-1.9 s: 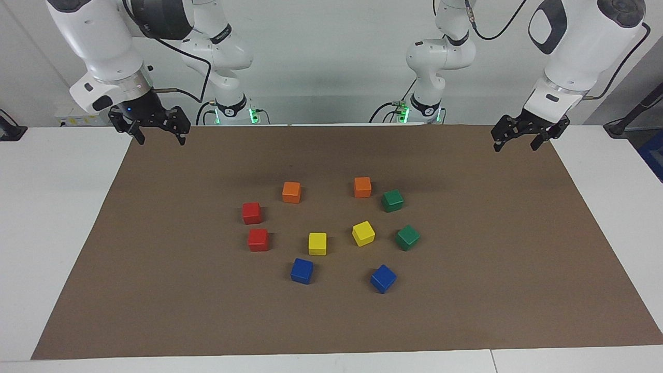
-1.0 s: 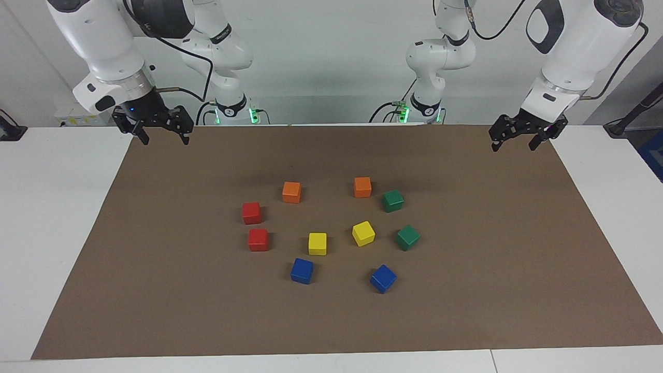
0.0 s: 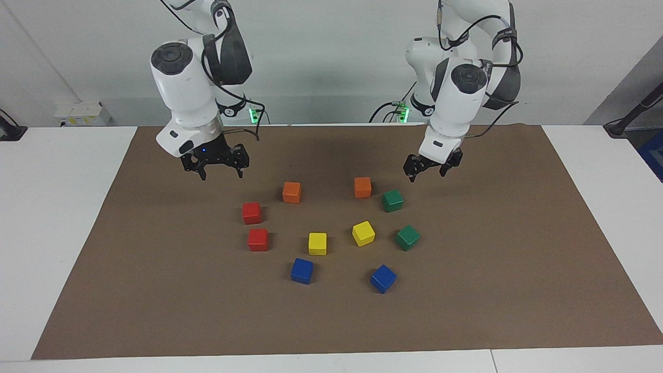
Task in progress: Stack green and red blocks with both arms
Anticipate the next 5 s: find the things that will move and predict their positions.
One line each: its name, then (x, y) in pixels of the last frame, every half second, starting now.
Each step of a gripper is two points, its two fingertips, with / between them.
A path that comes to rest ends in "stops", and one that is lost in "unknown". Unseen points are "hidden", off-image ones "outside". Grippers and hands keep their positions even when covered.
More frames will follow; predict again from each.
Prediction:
red block: (252, 213) (252, 213) (252, 213) (252, 213) (252, 213) (252, 213) (236, 216) (201, 221) (181, 223) stops
green block: (392, 201) (392, 201) (392, 201) (392, 201) (392, 201) (399, 202) (438, 206) (481, 216) (491, 228) stops
robot's left gripper: (413, 180)/(441, 175) (392, 199)/(418, 191) (383, 200)/(408, 192) (377, 205)/(400, 197) (377, 206)/(400, 198) (382, 204)/(396, 200) (433, 209)/(448, 205) (476, 215)/(492, 214) (480, 228)/(495, 227) (479, 229)/(494, 227) (474, 228)/(499, 225)
robot's right gripper: (205, 178)/(239, 176) (222, 197)/(254, 195) (229, 205)/(259, 204) (232, 210)/(261, 209) (236, 214)/(264, 212) (241, 218)/(264, 217) (239, 218)/(255, 217) (184, 226)/(201, 224) (174, 226)/(190, 225) (173, 231)/(190, 230) (171, 232)/(193, 230)

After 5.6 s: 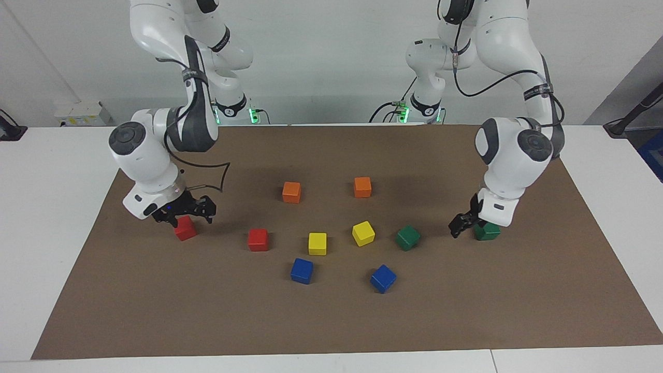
red block: (258, 240) (258, 240) (258, 240) (258, 240) (258, 240) (258, 240) (258, 237) (192, 222) (177, 222) stops
green block: (407, 237) (407, 237) (407, 237) (407, 237) (411, 232) (465, 211) (501, 214) (503, 222) (503, 222) stops
robot's left gripper: (457, 235)/(481, 225) (415, 250)/(437, 235) (407, 250)/(429, 235) (399, 249)/(421, 235) (405, 242)/(418, 234) (459, 215)/(476, 211) (492, 217)/(509, 217) (495, 226)/(512, 226) (495, 226)/(512, 225) (490, 227)/(507, 225) (489, 229)/(506, 227)
robot's right gripper: (177, 225)/(209, 221) (222, 216)/(255, 214) (234, 233)/(266, 231) (239, 243)/(269, 243) (241, 245)/(271, 245) (246, 243)/(273, 243) (251, 240)/(268, 240) (183, 225)/(204, 221) (161, 227)/(181, 220) (168, 222)/(187, 215) (167, 222)/(186, 216)

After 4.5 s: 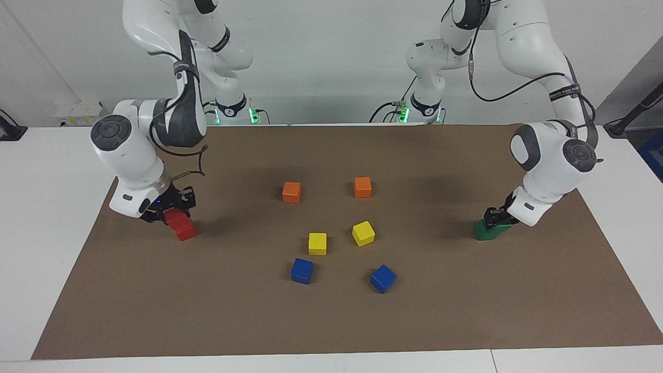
robot's left gripper: (490, 227)/(506, 225) (489, 229)/(506, 227) (483, 228)/(510, 226) (496, 205)/(525, 203) (505, 144)/(537, 141) (504, 140)/(536, 138) (507, 139)/(539, 137) (506, 139)/(538, 137) (503, 141)/(537, 140) (493, 141)/(528, 140) (495, 141)/(530, 140)

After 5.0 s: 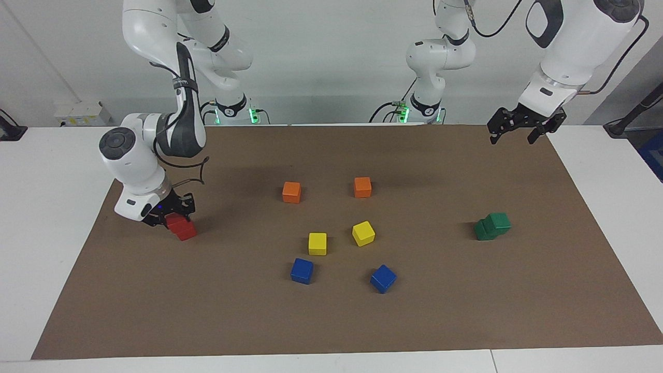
robot's right gripper: (169, 226)/(187, 220) (164, 226)/(195, 217) (163, 227)/(194, 217) (166, 202)/(200, 196) (155, 161)/(193, 156) (157, 143)/(195, 138) (154, 136)/(191, 132) (149, 134)/(187, 131) stops

